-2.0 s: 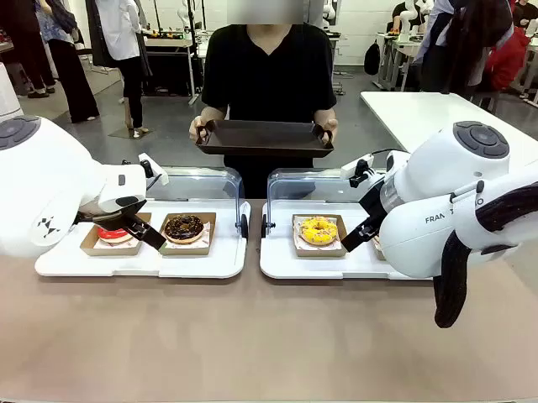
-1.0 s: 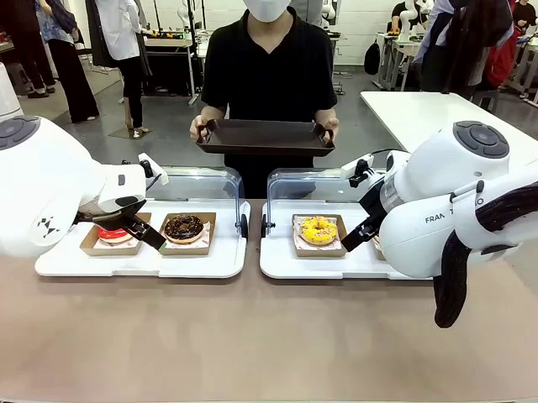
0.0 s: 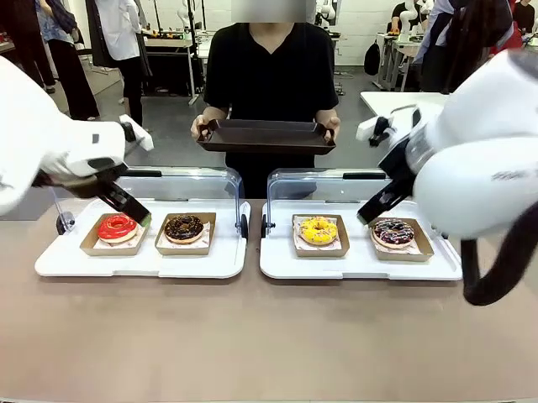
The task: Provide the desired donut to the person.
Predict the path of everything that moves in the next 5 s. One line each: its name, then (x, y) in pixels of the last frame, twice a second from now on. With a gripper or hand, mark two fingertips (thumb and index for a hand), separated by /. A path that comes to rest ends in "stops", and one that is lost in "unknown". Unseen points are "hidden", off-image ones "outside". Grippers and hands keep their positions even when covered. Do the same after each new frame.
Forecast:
dark serving tray with handles: (266, 137) (267, 136) (267, 136) (267, 137) (266, 137) (265, 137) (265, 136) (264, 136) (263, 135) (263, 134) (256, 136)
hand on the right: (327, 139)/(334, 143) (327, 138)/(334, 142) (328, 137)/(335, 142) (328, 138)/(335, 142) (328, 139)/(335, 143) (327, 139)/(334, 143) (327, 139)/(333, 142) (326, 132)/(332, 135) (324, 102)/(329, 105) (328, 124)/(324, 137) (324, 142)/(323, 167)
robot's left gripper: (150, 227)/(121, 207) (113, 183)/(82, 160) (108, 175)/(75, 152) (109, 183)/(92, 162) (9, 149)/(34, 138) outside outside outside stops
robot's right gripper: (390, 204)/(359, 224) (428, 160)/(394, 186) (431, 160)/(396, 186) (428, 159)/(397, 185) (454, 145)/(458, 162) outside outside stops

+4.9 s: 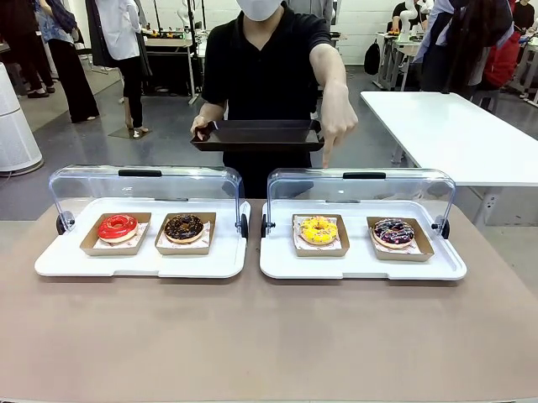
dark serving tray with handles: (258, 135) (246, 137) (247, 138) (249, 139) (259, 138) (265, 137) stops
hand on the left: (202, 138)/(195, 140) (188, 139)/(183, 143) (189, 140)/(184, 144) (192, 141)/(186, 144) (201, 138)/(195, 141) stops
hand on the right: (326, 143)/(324, 167) (315, 139)/(318, 165) (316, 139)/(317, 165) (317, 139)/(317, 165) (320, 137)/(319, 163) (320, 137)/(318, 163) (319, 136)/(316, 163) (317, 135)/(315, 162) stops
robot's right gripper: outside outside outside outside (463, 191)/(473, 215) (409, 201)/(416, 231) (393, 208)/(401, 237) (395, 205)/(403, 235) (376, 212)/(385, 244) (354, 233)/(360, 264) (345, 238)/(350, 266)

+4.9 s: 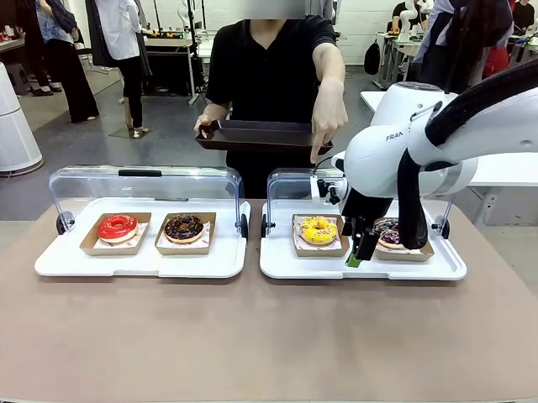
yellow donut in cardboard box: (320, 234) (320, 234) (320, 234) (320, 234) (320, 234) (320, 234) (320, 234) (320, 234) (320, 237) (310, 220) (301, 204)
hand on the right: (314, 134)/(313, 162) (314, 134)/(314, 161) (314, 134)/(314, 162) (314, 134)/(313, 162) (312, 134)/(312, 161) (311, 134)/(311, 160) (311, 134)/(310, 161) (312, 134)/(311, 161) (313, 132)/(312, 158) (319, 136)/(321, 153) (325, 141)/(330, 149)
robot's right gripper: (346, 239)/(351, 268) (344, 237)/(349, 266) (342, 239)/(348, 267) (340, 239)/(344, 265) (338, 240)/(343, 266) (336, 243)/(340, 268) (334, 250)/(337, 269) (331, 253)/(333, 264) (331, 258)/(331, 258) (323, 256)/(323, 256) (317, 236)/(318, 236)

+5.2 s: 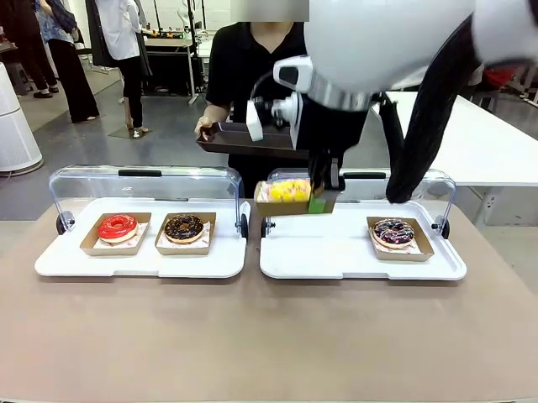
yellow donut in cardboard box: (297, 197) (304, 182) (311, 166) (317, 154) (317, 154) (317, 154) (317, 154) (316, 137) (308, 112) (305, 120) (296, 130)
dark serving tray with handles: (266, 140) (262, 142) (257, 144) (254, 146) (255, 151) (253, 152) stops
hand on the left: (206, 139)/(200, 142) (196, 141)/(190, 145) (187, 144)/(180, 148) (179, 147)/(172, 152) (177, 153)/(170, 156) (175, 153)/(169, 156) stops
hand on the right: (327, 143)/(334, 147) (329, 146)/(336, 150) (332, 149)/(339, 153) (334, 152)/(341, 156) stops
robot's right gripper: (314, 213)/(314, 213) (330, 162)/(330, 163) (334, 167)/(334, 167) (334, 165)/(334, 166) (334, 165)/(334, 166) (334, 165)/(334, 166) (334, 165)/(334, 166) (334, 148)/(334, 149) (324, 120)/(324, 120) (318, 127)/(318, 127) (310, 135)/(310, 135)

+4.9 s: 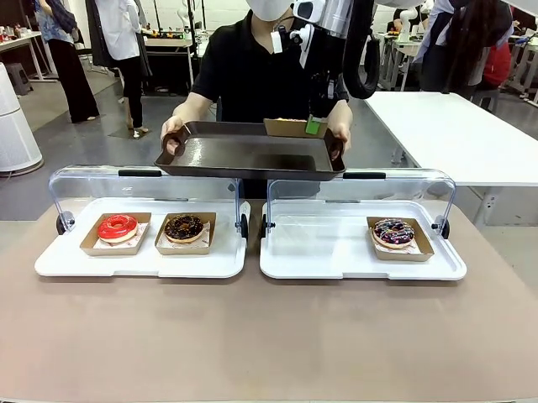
yellow donut in cardboard box: (296, 128) (298, 138) (301, 143) (301, 150) (299, 149) (296, 147) (296, 140) (304, 133) (308, 131) stops
dark serving tray with handles: (250, 150) (249, 149) (249, 150) (247, 150) (246, 149) (244, 149) (247, 142) (260, 136) (268, 134) stops
hand on the left: (171, 153)/(166, 155) (170, 151)/(164, 154) (171, 153)/(165, 155) (169, 154)/(163, 156) (167, 153)/(161, 155) (165, 152)/(159, 155) (171, 145)/(164, 149) (192, 138)/(185, 142) (206, 136)/(199, 140) stops
hand on the right: (334, 156)/(342, 159) (332, 154)/(340, 157) (332, 155)/(340, 158) (331, 154)/(339, 158) (330, 152)/(338, 155) (328, 150)/(335, 153) (328, 142)/(335, 146) (331, 137)/(338, 140) stops
robot's right gripper: (309, 134)/(309, 134) (310, 143)/(310, 143) (313, 141)/(315, 151) (314, 137)/(317, 150) (314, 135)/(318, 149) (326, 133)/(330, 149) (404, 168)/(412, 193) (437, 183)/(443, 209) stops

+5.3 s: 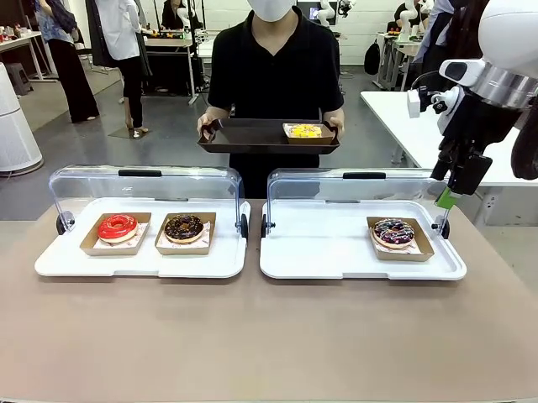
yellow donut in cardboard box: (308, 133) (309, 133) (310, 132) (311, 133) (309, 133) (308, 133) (308, 133) (308, 133) (306, 133) (301, 134) (296, 134)
dark serving tray with handles: (269, 136) (270, 135) (271, 135) (271, 135) (270, 136) (270, 135) (271, 135) (271, 134) (268, 135) (263, 136) (257, 136)
hand on the left: (208, 138)/(201, 141) (208, 137)/(202, 140) (209, 136)/(203, 140) (210, 137)/(203, 140) (209, 137)/(202, 139) (195, 109)/(191, 124) (192, 105)/(187, 128) (194, 127)/(190, 150) (192, 139)/(189, 165) (189, 142)/(186, 167) (187, 144)/(185, 168)
hand on the right: (334, 137)/(340, 140) (335, 136)/(341, 139) (336, 135)/(342, 139) (335, 135)/(342, 140) (333, 135)/(340, 141) (332, 134)/(339, 140) (331, 131)/(338, 139) (330, 130)/(338, 139) (328, 130)/(335, 139) (323, 130)/(329, 139) (318, 130)/(324, 139)
robot's left gripper: outside outside outside outside outside outside outside outside outside outside outside/(0, 130)
robot's right gripper: (436, 181)/(442, 207) (458, 154)/(464, 176) (497, 141)/(510, 166) (514, 158)/(536, 187) (516, 144)/(532, 170) (514, 152)/(534, 180) stops

